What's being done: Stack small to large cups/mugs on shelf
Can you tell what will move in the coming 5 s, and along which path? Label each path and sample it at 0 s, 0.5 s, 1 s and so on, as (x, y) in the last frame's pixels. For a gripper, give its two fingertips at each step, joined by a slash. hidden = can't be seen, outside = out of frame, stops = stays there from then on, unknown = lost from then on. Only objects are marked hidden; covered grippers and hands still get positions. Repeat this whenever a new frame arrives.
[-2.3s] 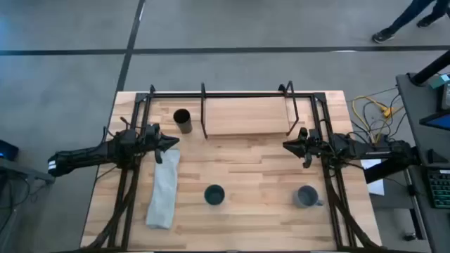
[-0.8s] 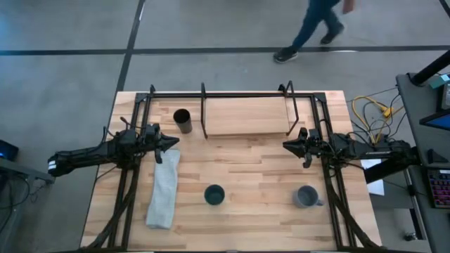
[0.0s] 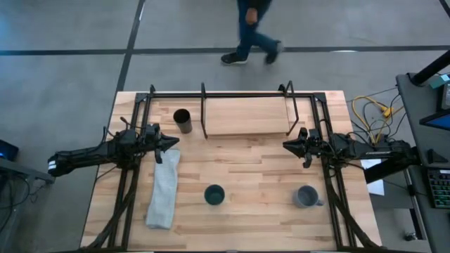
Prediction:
robot's left gripper: (180, 141)/(180, 141) (180, 140)/(180, 140) (179, 137)/(179, 137) (169, 123)/(169, 123) (172, 124)/(172, 124) (172, 120)/(172, 120) (173, 118)/(173, 118) (190, 111)/(190, 116) (193, 100)/(193, 106) (188, 95)/(189, 101) (188, 95)/(188, 101)
robot's right gripper: (283, 145)/(283, 143) (283, 144)/(283, 144) (292, 136)/(290, 135) (301, 125)/(300, 123) (286, 132)/(286, 126) (290, 145)/(292, 139) (286, 146)/(288, 140) (305, 156)/(308, 151) (316, 177)/(319, 171) (315, 185)/(318, 180) (312, 188)/(315, 183)

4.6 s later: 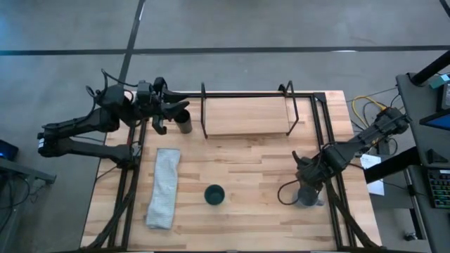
gray mug: (307, 197) (307, 197) (307, 197) (307, 196) (305, 189) (294, 159) (284, 129) (275, 105) stops
robot's left gripper: (188, 95)/(188, 101) (188, 95)/(188, 101) (189, 95)/(189, 101) (189, 95)/(189, 101) (188, 95)/(188, 101) (188, 95)/(188, 101) (191, 96)/(191, 101) (198, 97)/(198, 102) stops
robot's right gripper: (313, 187)/(316, 182) (312, 188)/(315, 183) (310, 189)/(313, 184) (310, 189)/(313, 184) (311, 187)/(311, 187) (301, 167)/(301, 167) (293, 112)/(293, 112) (286, 96)/(286, 96) (279, 104)/(279, 104) stops

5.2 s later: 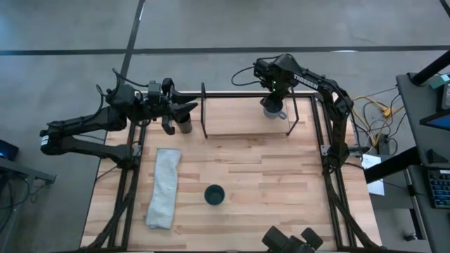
robot's right gripper: (279, 102)/(279, 102) (280, 105)/(280, 105) (281, 106)/(281, 105) (279, 104)/(279, 104) (272, 100)/(273, 100) (277, 104)/(277, 104) (275, 106)/(275, 106) (276, 108)/(276, 108) (276, 109)/(276, 109) stops

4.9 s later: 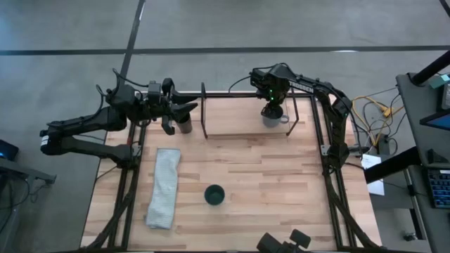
robot's left gripper: (197, 97)/(197, 102) (197, 97)/(197, 102) (197, 97)/(197, 102) (197, 96)/(197, 102) (197, 97)/(197, 103) (200, 124)/(201, 128) (206, 162)/(206, 167) (209, 173)/(210, 177) (197, 172)/(197, 177) (188, 167)/(189, 172) (187, 165)/(188, 170)
robot's right gripper: (274, 111)/(277, 106) (272, 110)/(275, 105) (271, 107)/(274, 103) (275, 107)/(278, 102) (274, 105)/(278, 101) (273, 118)/(276, 114) (270, 108)/(273, 104) (256, 138)/(258, 134) (232, 177)/(234, 172) (220, 189)/(223, 185) (220, 189)/(222, 186)

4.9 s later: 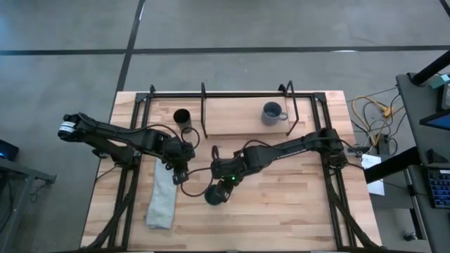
dark green cup: (214, 195) (214, 195) (216, 194) (220, 193) (230, 162) (239, 131) (242, 117) stops
robot's right gripper: (220, 188)/(222, 185) (220, 188)/(222, 185) (221, 187)/(223, 184) (222, 184)/(223, 184) (233, 159)/(233, 159) (244, 123)/(244, 123) (249, 104)/(249, 104) (246, 106)/(246, 106) (246, 107)/(246, 107) (249, 106)/(249, 106) (249, 106)/(251, 104)

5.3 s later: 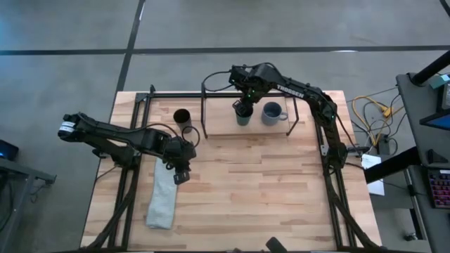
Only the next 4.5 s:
tall dark tumbler: (183, 121) (183, 121) (183, 121) (183, 121) (183, 121) (183, 121) (183, 121) (182, 120) (179, 115) (185, 96)
robot's left gripper: (189, 165)/(191, 170) (183, 159)/(185, 164) (182, 129)/(185, 133) (184, 121)/(186, 125) (185, 118)/(187, 123) (182, 116)/(185, 120) (182, 119)/(185, 122) (185, 120)/(185, 120) (181, 119)/(181, 119) (184, 97)/(184, 97)
robot's right gripper: (248, 105)/(251, 102) (250, 98)/(253, 96) (250, 114)/(251, 113) (255, 146)/(256, 143) (257, 159)/(259, 156) stops

